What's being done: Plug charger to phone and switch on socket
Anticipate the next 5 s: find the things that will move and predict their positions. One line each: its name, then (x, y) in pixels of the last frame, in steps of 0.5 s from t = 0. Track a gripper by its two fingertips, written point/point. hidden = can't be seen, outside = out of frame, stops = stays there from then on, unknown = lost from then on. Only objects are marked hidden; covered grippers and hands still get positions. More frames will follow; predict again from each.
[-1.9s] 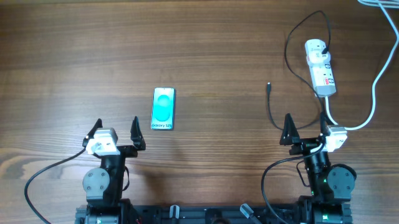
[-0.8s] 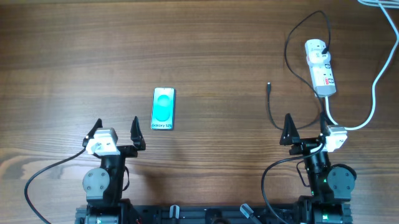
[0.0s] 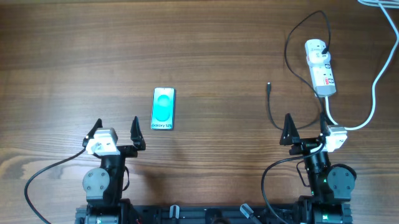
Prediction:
turquoise Galaxy S25 phone: (163, 109) (163, 109) (163, 109) (163, 109) (163, 109) (163, 109) (164, 109) (164, 110) (163, 110) (162, 111) (174, 111)
robot's left gripper: (102, 120)/(135, 118) (96, 115)/(132, 115) (80, 71)/(122, 71) (118, 73)/(151, 73) (145, 93)/(175, 95) (149, 101)/(178, 102) (155, 109)/(182, 112) (150, 110)/(176, 111) (155, 110)/(170, 111) (154, 113)/(170, 114) (161, 102)/(178, 99)

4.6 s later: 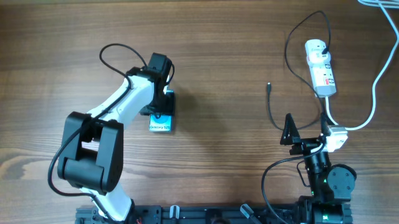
turquoise Galaxy S25 phone: (162, 111) (177, 111) (193, 111) (208, 111) (217, 109) (213, 105) (204, 99) (201, 96) (200, 95) (206, 100) (206, 98)
robot's left gripper: (154, 112)/(170, 112) (163, 102)/(179, 99) (178, 113)/(193, 105) (203, 117)/(215, 105) (214, 116)/(225, 101) (209, 110)/(220, 97) (195, 100)/(208, 90) (191, 95)/(203, 83) (197, 99)/(209, 87) (201, 101)/(214, 89) (202, 100)/(214, 87)
robot's right gripper: (289, 114)/(321, 113) (289, 114)/(321, 113) (289, 114)/(321, 113) (289, 114)/(321, 113) (289, 114)/(321, 113) (292, 113)/(320, 114) (267, 122)/(278, 124) (233, 124)/(248, 116) (204, 108)/(222, 103) (204, 95)/(218, 94) (209, 93)/(218, 94)

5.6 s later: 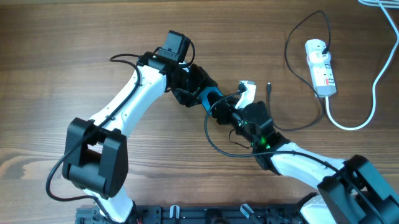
turquoise Galaxy S25 phone: (206, 96) (206, 96) (206, 95) (207, 96) (209, 92) (209, 91) (208, 93) (208, 93) (209, 91) (211, 85) (213, 79)
robot's left gripper: (203, 99)/(215, 87) (204, 99)/(215, 87) (204, 99)/(216, 86) (209, 94)/(217, 86) (148, 78)/(158, 64) (122, 104)/(138, 83) (163, 104)/(185, 79) (191, 96)/(203, 78) (199, 91)/(205, 81) (205, 89)/(210, 78) (210, 78)/(213, 71)
robot's right gripper: (209, 94)/(217, 95) (210, 93)/(215, 94) (210, 94)/(213, 94) (210, 98)/(210, 98) (224, 89)/(224, 90) (218, 93)/(217, 94) (218, 93)/(217, 94) (218, 93)/(217, 94) (219, 92)/(219, 92) (220, 88)/(219, 89) (218, 78)/(218, 79)

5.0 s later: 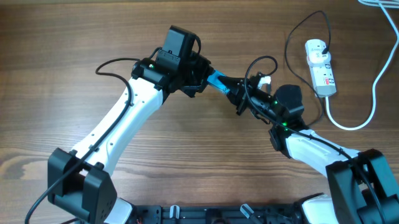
turquoise Galaxy S25 phone: (213, 79) (212, 75) (209, 74) (205, 74) (201, 74) (201, 74) (201, 74) (201, 72) (204, 65) (205, 57) (206, 49)
black charger cable: (299, 77) (299, 77) (299, 77) (299, 77) (299, 77) (299, 77) (299, 77) (290, 77) (278, 78) (271, 78) (269, 75)
robot's left gripper: (210, 78)/(214, 72) (211, 71)/(211, 70) (173, 59)/(173, 58) (191, 74)/(191, 73) (204, 72)/(204, 71) (204, 72)/(204, 72) (204, 72)/(204, 72) (204, 71)/(205, 71) (209, 57)/(209, 57) (212, 47)/(212, 46) (212, 46)/(212, 45)
robot's right gripper: (218, 78)/(218, 79) (219, 75)/(218, 76) (216, 86)/(215, 100) (222, 99)/(234, 108) (257, 98)/(285, 106) (258, 90)/(276, 95) (266, 92)/(268, 93) (251, 98)/(251, 98) (227, 109)/(228, 109) (219, 99)/(219, 99) (217, 93)/(217, 92)

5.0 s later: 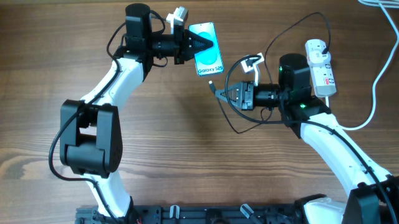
turquoise Galaxy S25 phone: (206, 49) (206, 49) (206, 49) (198, 48) (167, 42) (140, 37) (140, 37) (140, 37) (140, 37) (142, 37) (146, 37)
black charger cable: (269, 75) (268, 73) (266, 75) (264, 75) (265, 75) (266, 75) (269, 75) (277, 78) stops
robot's left gripper: (212, 46)/(212, 45) (212, 46)/(212, 45) (212, 46)/(212, 45) (209, 43)/(209, 43) (150, 31)/(150, 30) (146, 33)/(146, 32) stops
robot's right gripper: (217, 93)/(217, 92) (217, 86)/(217, 86) (217, 87)/(217, 87) (218, 92)/(218, 92) (211, 97)/(223, 95) (197, 95)/(208, 93) (197, 97)/(202, 96) (211, 101)/(211, 101) (239, 104)/(247, 104) (237, 102)/(247, 102) (240, 100)/(241, 100)

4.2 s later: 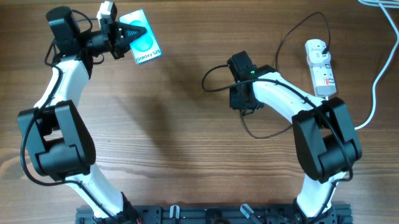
turquoise Galaxy S25 phone: (140, 37) (144, 37) (147, 37) (158, 37) (173, 39) (187, 41) (193, 46) (194, 51) stops
black charger cable: (283, 78) (281, 78) (279, 77) (273, 75) (266, 76) (260, 77) stops
robot's left gripper: (146, 33)/(146, 32) (146, 33)/(146, 32) (146, 33)/(146, 32) (165, 33)/(165, 33) (185, 35)/(185, 35) (193, 37)/(193, 37) (200, 41)/(200, 41) (201, 48)/(201, 48) stops
robot's right gripper: (239, 104)/(248, 104) (235, 100)/(246, 101) (240, 100)/(240, 100) (221, 93)/(222, 93) (201, 103)/(201, 103) (196, 98)/(196, 98) (197, 94)/(198, 94) (196, 93)/(197, 93) (196, 96)/(196, 95) (199, 93)/(199, 93) (198, 92)/(199, 92)

